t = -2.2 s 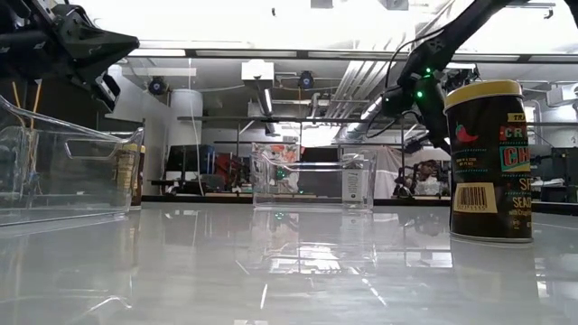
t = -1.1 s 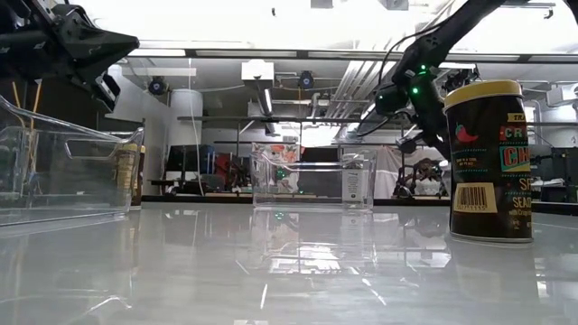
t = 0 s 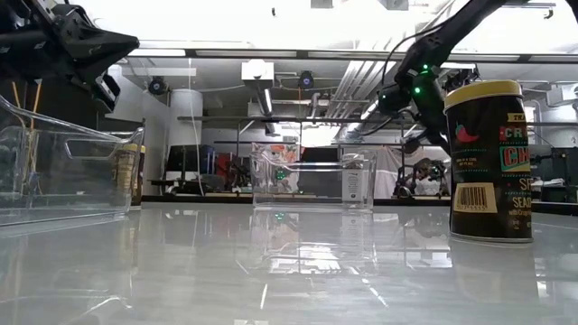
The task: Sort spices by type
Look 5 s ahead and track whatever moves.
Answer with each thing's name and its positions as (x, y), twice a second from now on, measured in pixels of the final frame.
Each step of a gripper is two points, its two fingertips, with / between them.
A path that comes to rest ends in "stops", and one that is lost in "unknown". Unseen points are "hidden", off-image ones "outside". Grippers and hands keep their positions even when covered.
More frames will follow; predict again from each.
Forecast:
white-capped glass spice jar: hidden (458, 181) (456, 191) (454, 197) (454, 197) (454, 197) (454, 197) (453, 197) (450, 197) (448, 197) (440, 196)
robot's right gripper: (457, 160)/(457, 160) (452, 162)/(452, 162) (450, 163)/(450, 163) (449, 171)/(449, 171) (443, 166)/(443, 166) (443, 156)/(443, 156) (443, 172)/(443, 172) (449, 176)/(449, 176) (455, 185)/(455, 185) (447, 186)/(447, 186) (440, 188)/(440, 188)

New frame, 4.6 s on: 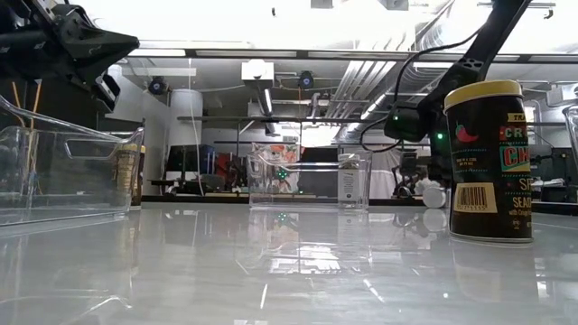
white-capped glass spice jar: (447, 197) (438, 196) (429, 195) (422, 197) (416, 199) (416, 199) (416, 199) (416, 199) (416, 199) (421, 198) (423, 188)
clear plastic bin: (310, 179) (310, 179) (310, 179) (310, 179) (310, 179) (310, 179) (310, 179) (311, 178) (311, 178) (322, 179) (322, 179)
robot's right gripper: (446, 187)/(446, 187) (439, 189)/(439, 189) (445, 203)/(445, 203) (432, 169)/(432, 169) (404, 149)/(411, 148) (412, 185)/(414, 182) (404, 199)/(403, 194) (403, 199)/(403, 195) (405, 200)/(406, 195) (408, 204)/(409, 197) (411, 191)/(412, 186)

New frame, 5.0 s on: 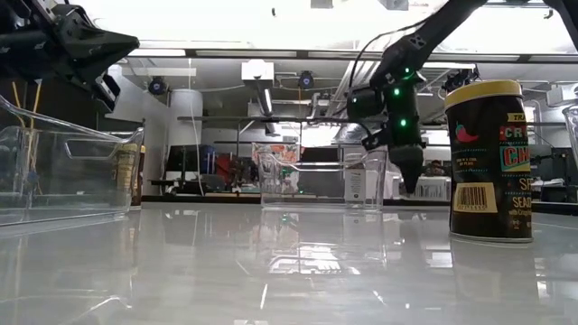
white-capped glass spice jar: (423, 188) (435, 166) (428, 164) (439, 170) (440, 181) (427, 182) (419, 183) (418, 183) (418, 182) (415, 182) (413, 182)
robot's right gripper: (411, 191)/(412, 186) (423, 166)/(429, 166) (415, 145)/(429, 149) (429, 158)/(446, 161) (426, 170)/(447, 171) (404, 158)/(423, 159) (395, 143)/(411, 138) (408, 129)/(424, 135) (406, 159)/(420, 160) (409, 160)/(421, 162) (389, 133)/(399, 136)

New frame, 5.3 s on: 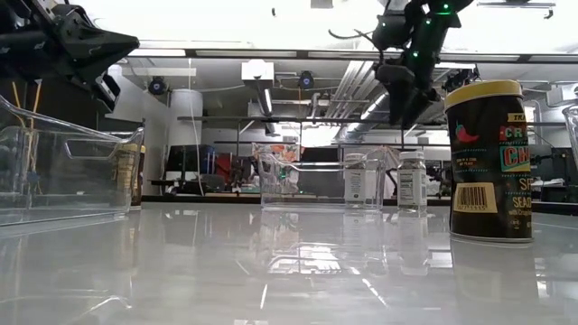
white-capped glass spice jar: (412, 182) (412, 182) (412, 182) (412, 182) (432, 174) (370, 87) (329, 134) (332, 157) (345, 165) (353, 174) (356, 180)
white-capped glass spice jar: (355, 181) (355, 181) (355, 181) (355, 181) (355, 181) (355, 181) (355, 181) (357, 180) (364, 180) (374, 180) (380, 180)
robot's right gripper: (392, 127)/(402, 130) (405, 131)/(421, 135) (409, 165)/(420, 167) (407, 182)/(413, 179) (431, 169)/(432, 167) (363, 87)/(370, 88) (319, 142)/(323, 139) (332, 159)/(334, 155) (346, 160)/(347, 158) (355, 172)/(356, 170) (357, 176)/(358, 175)

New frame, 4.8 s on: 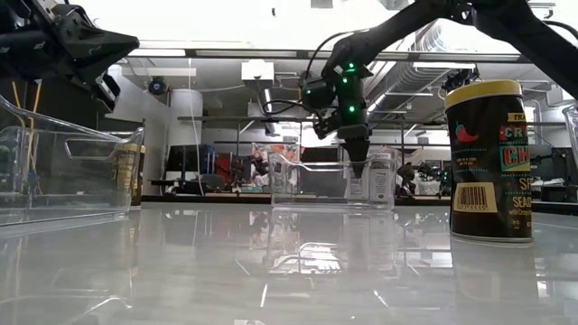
robot's right gripper: (358, 176)/(359, 174) (353, 177)/(355, 175) (352, 177)/(355, 175) (360, 176)/(361, 174) (361, 176)/(361, 171) (330, 131)/(335, 128) (330, 97)/(338, 110) (368, 61)/(361, 86) (464, 27)/(433, 59) (510, 3)/(508, 6) (474, 83)/(474, 83)

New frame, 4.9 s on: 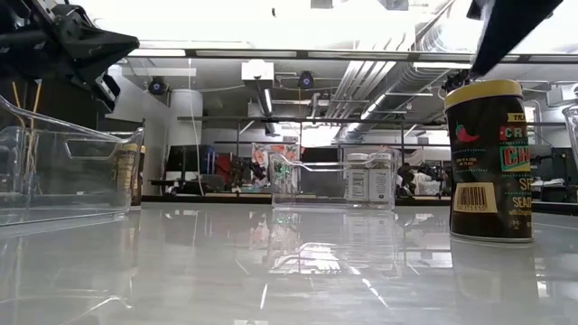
black seasoning can with yellow lid: (489, 162) (489, 162) (473, 161) (472, 162) (489, 183) (495, 203) (494, 203) (494, 203) (444, 180) (228, 80) (128, 44)
robot's right gripper: (476, 79)/(476, 79) (478, 86)/(478, 86) (454, 110)/(454, 110) (409, 109)/(409, 109) (428, 112)/(428, 112) (444, 120)/(438, 125) (486, 173)/(452, 172) (491, 212)/(449, 201) (440, 241)/(426, 230) (182, 56)/(202, 76) (86, 18)/(114, 45)

